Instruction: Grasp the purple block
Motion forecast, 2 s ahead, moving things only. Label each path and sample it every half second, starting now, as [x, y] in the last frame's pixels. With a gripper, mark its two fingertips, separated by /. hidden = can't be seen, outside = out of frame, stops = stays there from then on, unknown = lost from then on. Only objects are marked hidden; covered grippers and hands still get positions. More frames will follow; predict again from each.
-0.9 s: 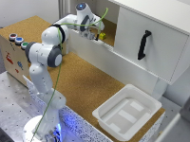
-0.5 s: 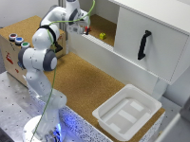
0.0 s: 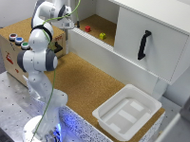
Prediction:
gripper: [66, 25]/[55, 25] [57, 23]/[48, 25] [58, 24]/[49, 26] [58, 26]/[50, 28] [58, 28]/[49, 30]

